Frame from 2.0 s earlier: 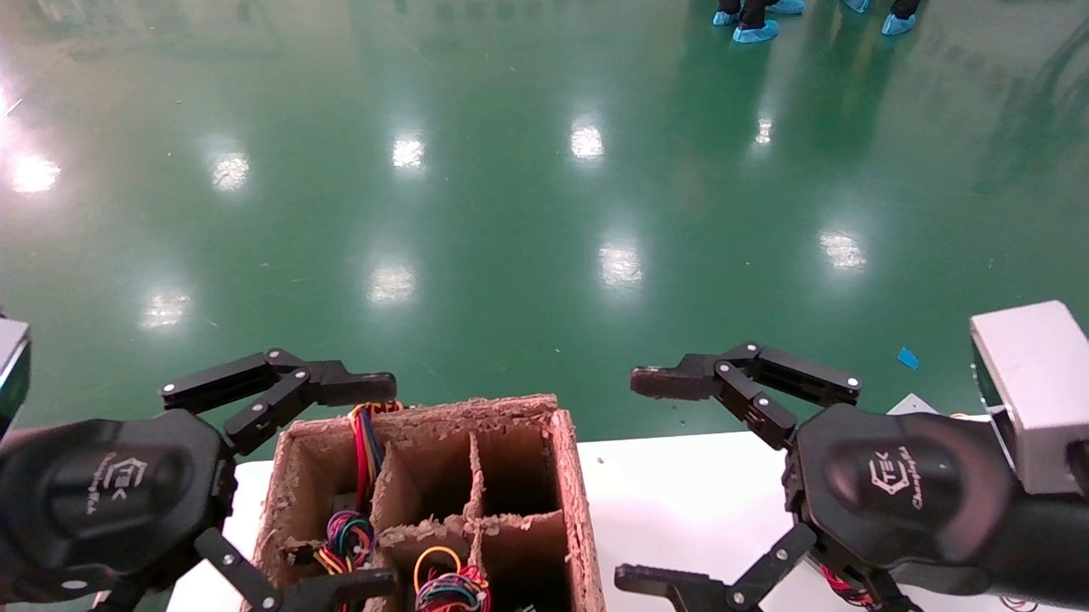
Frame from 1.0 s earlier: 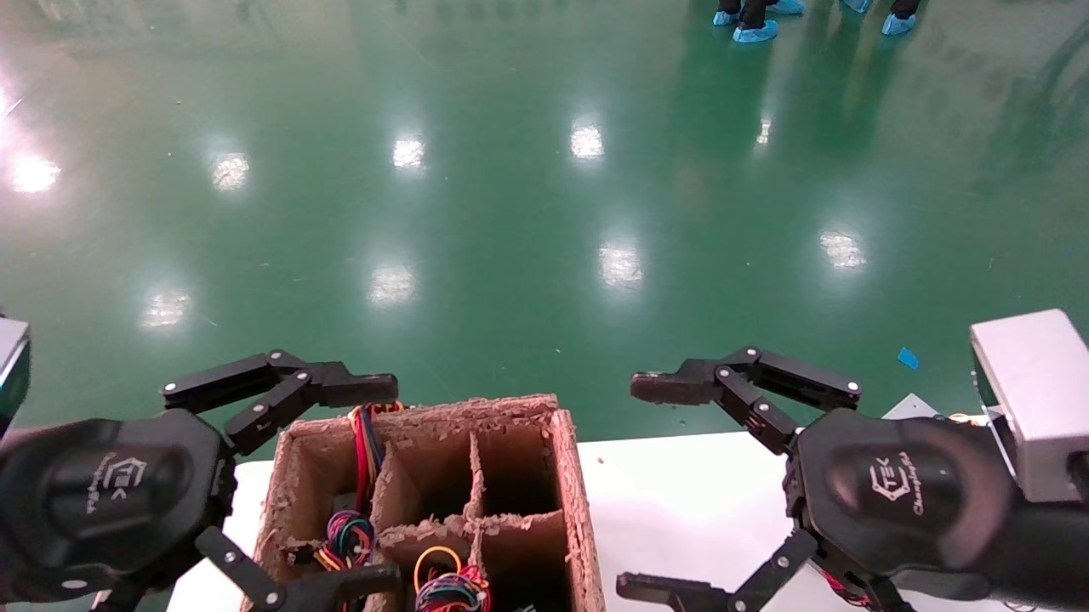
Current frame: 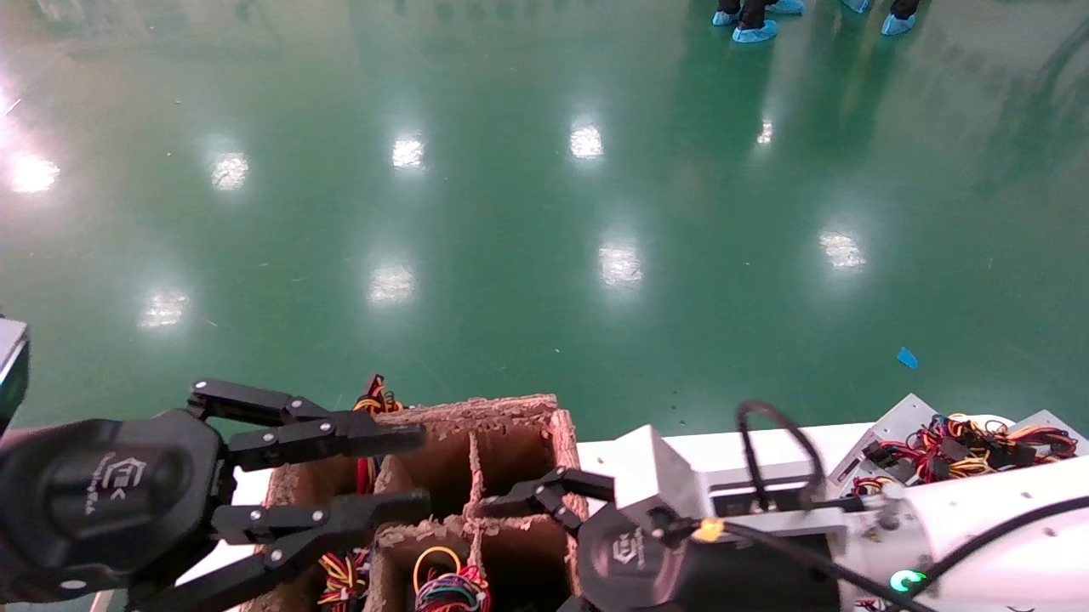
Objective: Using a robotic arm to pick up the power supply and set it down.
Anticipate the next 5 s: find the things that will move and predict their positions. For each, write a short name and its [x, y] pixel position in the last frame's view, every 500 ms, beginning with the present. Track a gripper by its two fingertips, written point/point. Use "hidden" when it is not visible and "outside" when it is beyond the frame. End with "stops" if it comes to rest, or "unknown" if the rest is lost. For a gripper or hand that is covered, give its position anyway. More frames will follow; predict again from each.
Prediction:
grey power supply with coloured cables: [451, 592] [451, 593] [451, 594] [452, 593] [452, 580] [468, 530] [512, 435] [577, 336] [607, 304] hidden hidden
left gripper: [422, 435]/[427, 503] [423, 447]/[426, 492] [423, 459]/[424, 481] stops
right gripper: [478, 508]/[463, 610] [479, 544]/[465, 610] [480, 581]/[467, 610] [480, 595]/[463, 610] [476, 554]/[454, 593] [504, 452]/[477, 487] [536, 306]/[506, 333] [576, 162]/[545, 188] [632, 59]/[600, 80] outside outside

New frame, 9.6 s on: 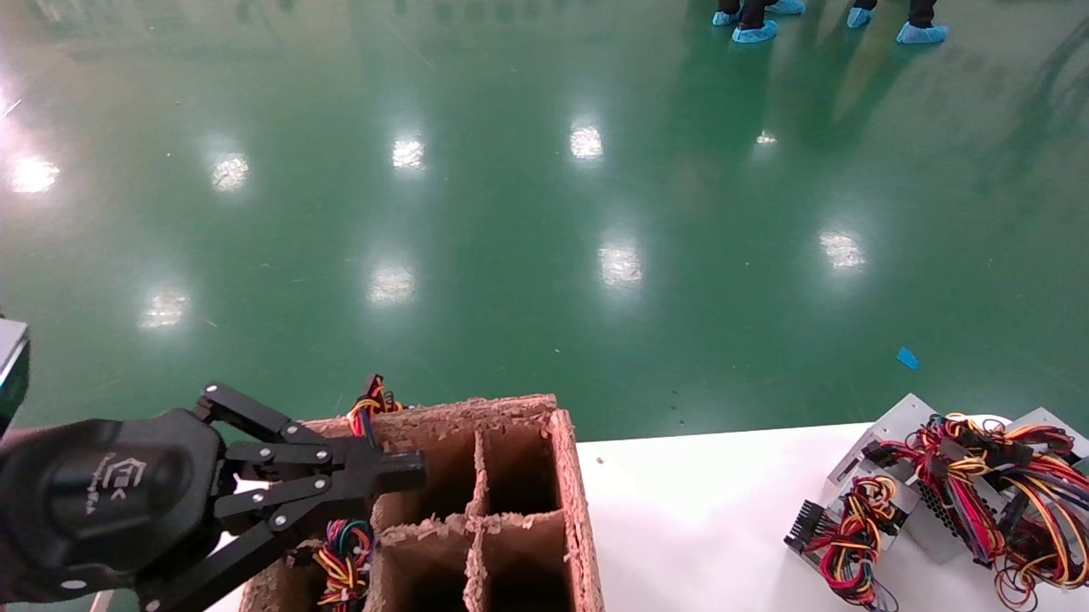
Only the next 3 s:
left gripper: [424, 462]/[424, 476] [424, 462]/[424, 476] [424, 462]/[424, 476] [423, 443]/[425, 496] [415, 413]/[419, 533] [400, 392]/[402, 567] [393, 386]/[395, 580]
right gripper: outside outside [972, 299]/[890, 340] [812, 303]/[755, 388] [683, 347]/[653, 502] [623, 394]/[612, 602] [628, 388]/[614, 588]

